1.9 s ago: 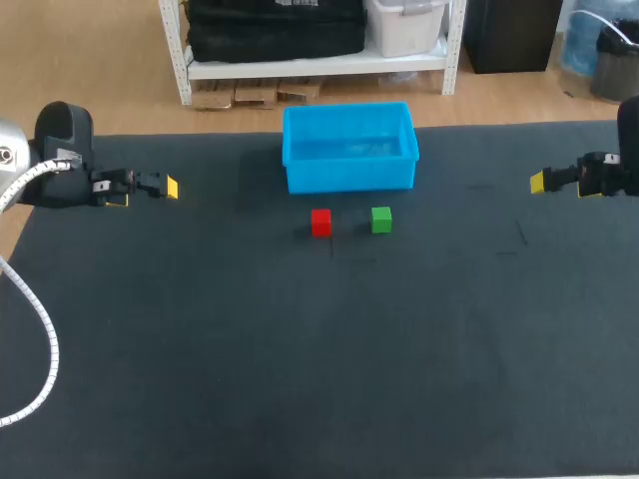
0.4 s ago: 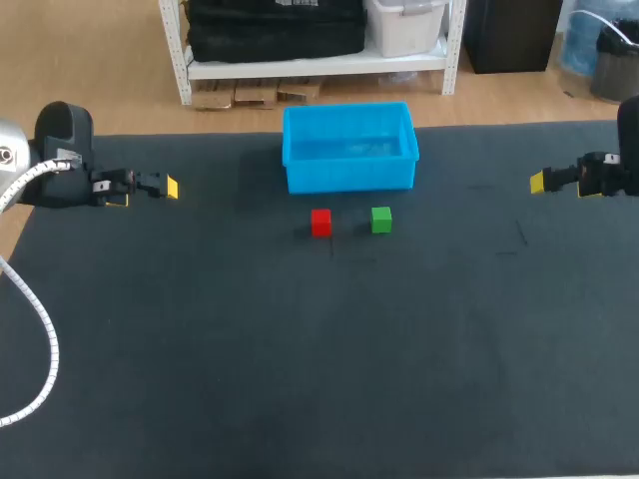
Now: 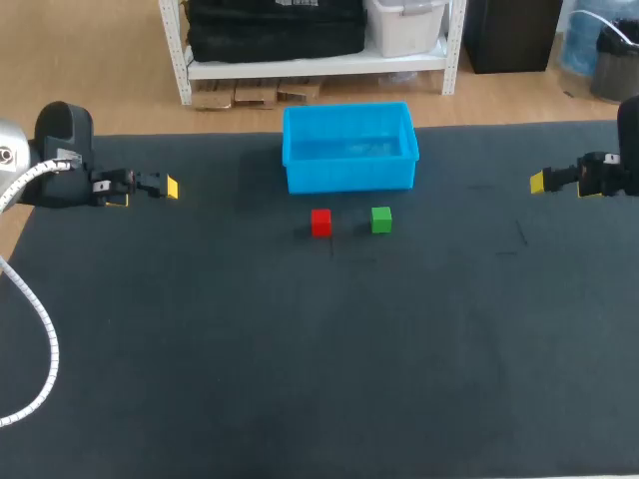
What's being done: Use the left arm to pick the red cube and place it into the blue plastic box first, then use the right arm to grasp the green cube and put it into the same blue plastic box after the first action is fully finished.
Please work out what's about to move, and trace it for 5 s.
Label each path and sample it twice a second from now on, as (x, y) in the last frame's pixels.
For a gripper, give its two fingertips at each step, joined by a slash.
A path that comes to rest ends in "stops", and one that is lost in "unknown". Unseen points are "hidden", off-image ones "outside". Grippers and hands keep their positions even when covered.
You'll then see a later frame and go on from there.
robot's left gripper: (126, 199)/(172, 193) (121, 196)/(168, 192) (141, 186)/(190, 179) (185, 186)/(236, 181) (195, 184)/(248, 183) (196, 193)/(251, 191) (226, 182)/(283, 180) (250, 185)/(306, 185) (268, 184)/(323, 183) (277, 193)/(332, 191) (279, 212)/(331, 209)

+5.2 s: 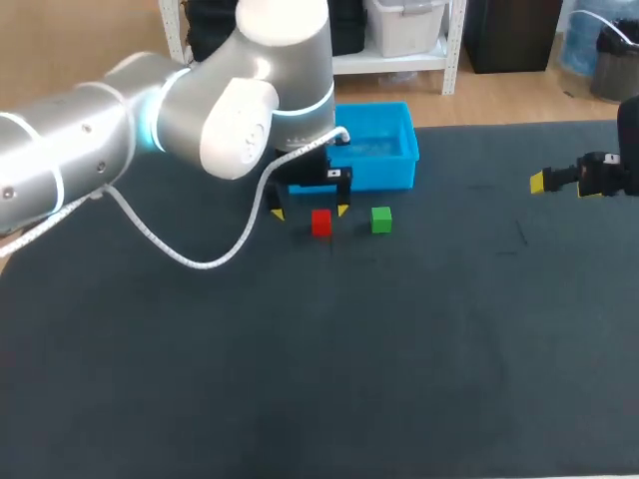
red cube: (321, 223) (321, 223) (321, 223) (315, 217) (310, 184) (306, 163) (300, 150) (291, 144) (281, 137) (292, 124) (302, 118)
robot's left gripper: (281, 215)/(333, 213) (285, 221)/(337, 218) (296, 225)/(328, 224) (301, 222)/(319, 221) (298, 186)/(316, 186) (293, 157)/(312, 158) (293, 150)/(313, 151) (283, 141)/(303, 143) (271, 138)/(290, 139) (279, 119)/(297, 121) (297, 117)/(314, 118)

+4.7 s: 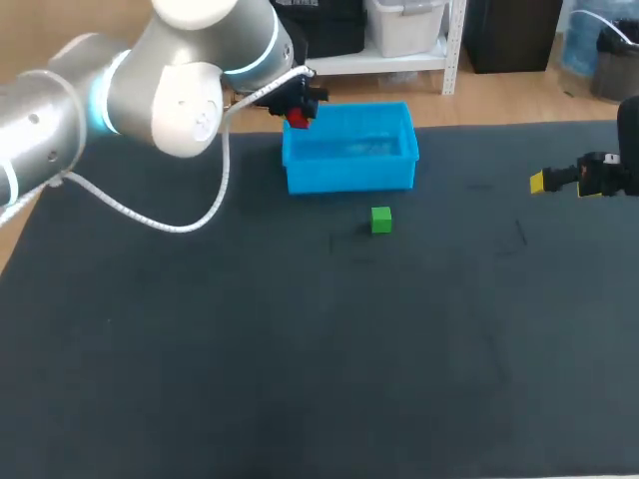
red cube: (298, 118) (305, 118) (310, 123) (314, 130) (323, 149) (327, 161) stops
robot's left gripper: (289, 116)/(307, 118) (299, 117)/(316, 118) (302, 125)/(318, 126) (306, 133)/(322, 133) (299, 136)/(330, 137) (291, 125)/(339, 128) (276, 122)/(326, 126) (249, 142)/(298, 152) (221, 181)/(271, 192) (194, 196)/(243, 206) (189, 195)/(236, 205)

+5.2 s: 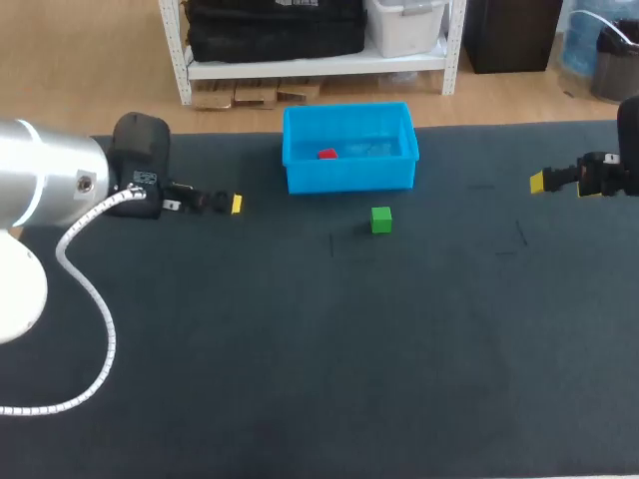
robot's right gripper: (532, 189)/(577, 192) (516, 181)/(562, 177) (464, 190)/(513, 175) (444, 171)/(498, 156) (442, 174)/(498, 156) (433, 193)/(493, 179) (413, 189)/(473, 177) (395, 189)/(455, 186) (377, 203)/(436, 204) (364, 213)/(419, 213) (356, 219)/(410, 217)

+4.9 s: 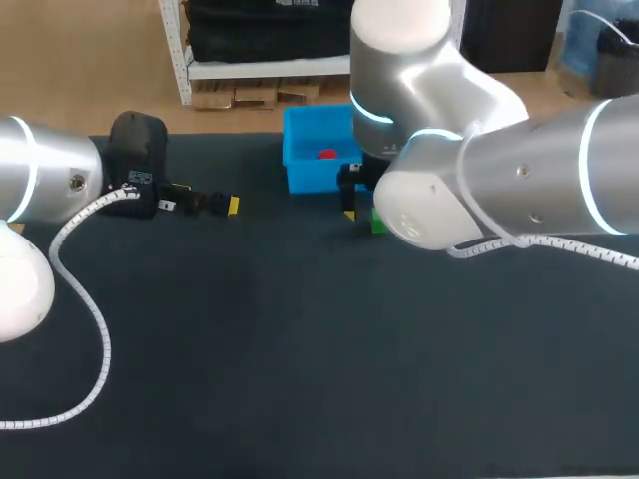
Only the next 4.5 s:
green cube: (381, 220) (381, 220) (381, 220) (381, 220) (384, 214) (385, 187) (388, 159) (382, 148) (376, 142) (372, 134)
robot's right gripper: (357, 218)/(411, 216) (357, 222)/(410, 219) (357, 221)/(408, 217) (370, 222)/(396, 220) (378, 221)/(395, 220) (374, 188)/(392, 188) (380, 161)/(400, 162) (370, 143)/(390, 144) (367, 142)/(386, 142) (361, 134)/(379, 134)

